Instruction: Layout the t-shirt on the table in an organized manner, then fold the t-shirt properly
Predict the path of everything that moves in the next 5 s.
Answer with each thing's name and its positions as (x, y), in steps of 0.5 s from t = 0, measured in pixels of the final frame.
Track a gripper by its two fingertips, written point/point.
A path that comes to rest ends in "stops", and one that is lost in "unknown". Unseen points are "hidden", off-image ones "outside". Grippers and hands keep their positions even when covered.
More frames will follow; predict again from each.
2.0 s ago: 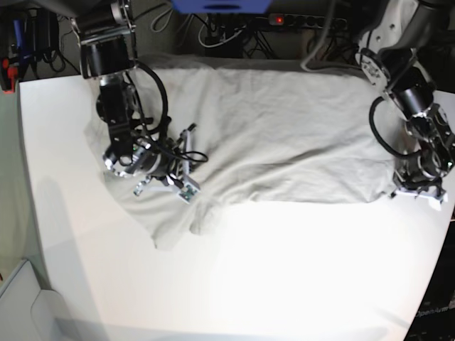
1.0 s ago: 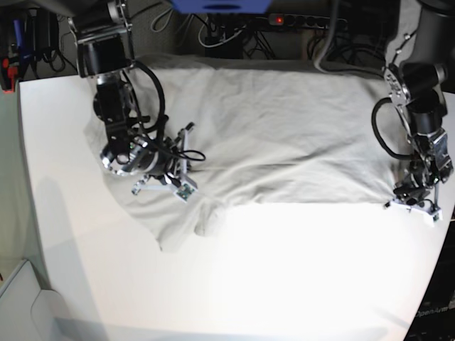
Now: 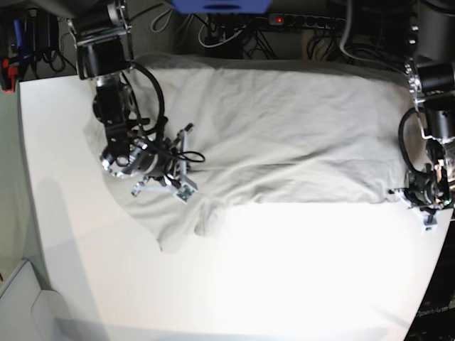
light grey t-shirt: (242, 138) (242, 138) (243, 139) (243, 139) (244, 142) (247, 150) (247, 158) (246, 160) (244, 160) (242, 160) (241, 162)
robot's left gripper: (406, 186)/(406, 186) (395, 183)/(395, 183) (417, 207)/(417, 207) (418, 217)/(418, 217) (385, 169)/(385, 169) (384, 186)/(384, 186) (353, 223)/(353, 223) (379, 232)/(379, 232) (394, 169)/(393, 169) (410, 119)/(396, 114) (386, 105)/(386, 105)
robot's right gripper: (184, 165)/(184, 166) (184, 165)/(184, 166) (183, 165)/(183, 166) (183, 167)/(183, 167) (182, 178)/(182, 179) (186, 200)/(186, 201) (155, 232)/(154, 233) (148, 240)/(147, 241) (124, 195)/(123, 196) (109, 138)/(107, 140) (112, 112)/(111, 112)

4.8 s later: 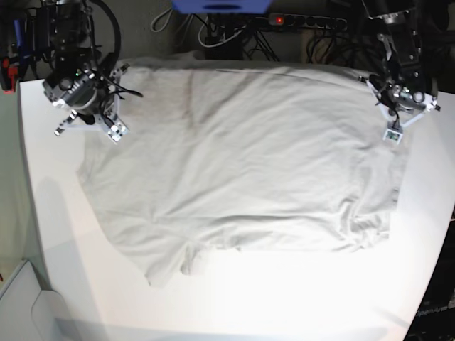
light grey t-shirt: (242, 160) (239, 165) (235, 175) (235, 178) stops
robot's left gripper: (388, 96)/(388, 96) (384, 116)/(384, 116) (374, 128)/(373, 128) (382, 136)/(382, 136) (416, 112)/(389, 103) (416, 115)/(389, 110) (406, 110)/(380, 109) (389, 112)/(387, 112) stops
robot's right gripper: (108, 113)/(107, 113) (117, 146)/(116, 146) (111, 189)/(110, 190) (84, 221)/(83, 222) (91, 159)/(75, 172) (82, 140)/(62, 153) (83, 125)/(63, 137) (94, 98)/(74, 110) (112, 107)/(91, 118) (120, 96)/(99, 107) (127, 89)/(107, 98)

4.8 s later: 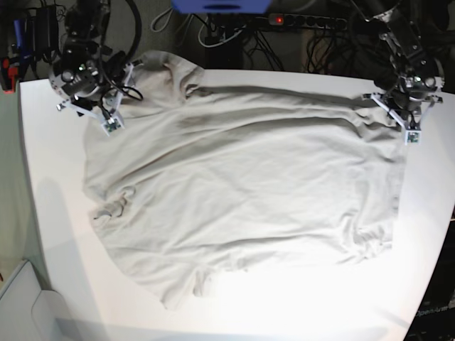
light grey t-shirt: (235, 178) (236, 185) (237, 192) (237, 240) (238, 298) (231, 290) (280, 227) stops
robot's left gripper: (389, 111)/(388, 111) (390, 111)/(389, 111) (407, 137)/(405, 137) (401, 227)/(399, 227) outside outside (440, 223)/(438, 222) (426, 168)/(425, 168) (423, 162)/(422, 162) (419, 152)/(418, 151) (418, 152)/(417, 151)
robot's right gripper: (125, 88)/(105, 98) (122, 93)/(120, 93) (102, 130)/(101, 131) (67, 235)/(66, 235) outside outside (41, 246)/(39, 247) (139, 183)/(138, 184) (185, 130)/(163, 147) (176, 135)/(152, 154) (190, 142)/(167, 163)

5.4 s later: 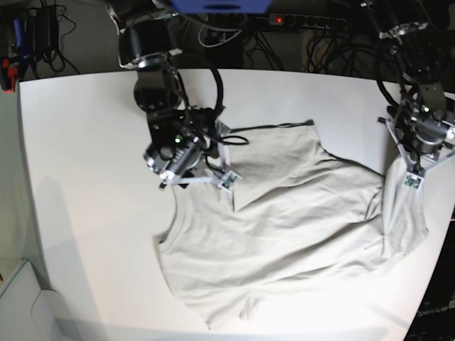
robot's left gripper: (415, 150)/(413, 150) (404, 146)/(403, 146) (405, 145)/(404, 145) (404, 148)/(403, 147) (404, 149)/(402, 148) (404, 149)/(402, 148) (404, 149)/(402, 148) (397, 153)/(396, 152) (397, 153)/(396, 153) (397, 156)/(396, 155) (404, 181)/(403, 181)
robot's right gripper: (212, 139)/(194, 162) (254, 158)/(236, 182) (263, 158)/(245, 179) (256, 177)/(238, 195) (254, 170)/(235, 187) (256, 167)/(238, 185) (255, 164)/(237, 182) (256, 162)/(238, 179) (250, 165)/(242, 172) (246, 186)/(245, 188) (203, 235)/(201, 237)

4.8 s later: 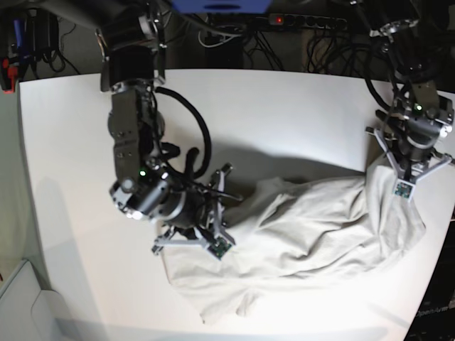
light grey t-shirt: (286, 237) (284, 223) (233, 267) (203, 299) (205, 270) (210, 210) (211, 207) (211, 204) stops
robot's left gripper: (400, 167)/(399, 166) (409, 198)/(408, 198) (379, 307)/(377, 307) outside (391, 247)/(390, 247) (381, 166)/(379, 166) (377, 153)/(376, 152) (393, 146)/(367, 131) (352, 186)/(331, 176) (337, 171)/(334, 170) (347, 162)/(344, 161)
robot's right gripper: (224, 222)/(222, 224) (167, 236)/(165, 238) (87, 312)/(85, 313) outside (32, 261)/(30, 262) (84, 183)/(82, 185) (87, 170)/(85, 172) (71, 169)/(54, 179) (102, 129)/(92, 135) (127, 135)/(126, 136) (138, 138)/(137, 138)

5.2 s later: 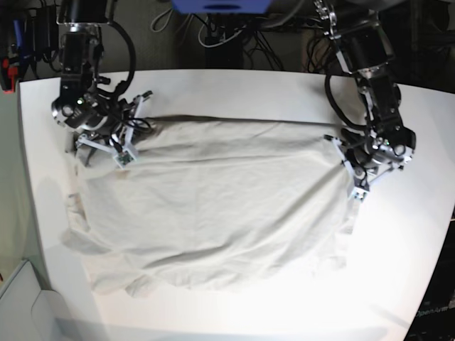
light grey t-shirt: (210, 200) (209, 198) (208, 193) (208, 192) (224, 183) (251, 169) (268, 161) (270, 161) (271, 165) (271, 173) (274, 184)
robot's left gripper: (347, 161)/(344, 160) (347, 157)/(345, 156) (360, 161)/(357, 160) (356, 203)/(353, 202) (335, 184)/(333, 183) (394, 132)/(392, 132) (416, 147)/(414, 147) (339, 166)/(336, 165) (342, 182)/(339, 181) (338, 196)/(335, 195) (351, 220)/(349, 220)
robot's right gripper: (137, 133)/(136, 133) (159, 103)/(158, 103) (177, 58)/(176, 59) (111, 117)/(111, 118) (83, 143)/(82, 143) (87, 162)/(86, 162) (119, 139)/(118, 139) (129, 111)/(128, 112) (146, 136)/(140, 141) (154, 169)/(148, 172) (138, 208)/(133, 211)

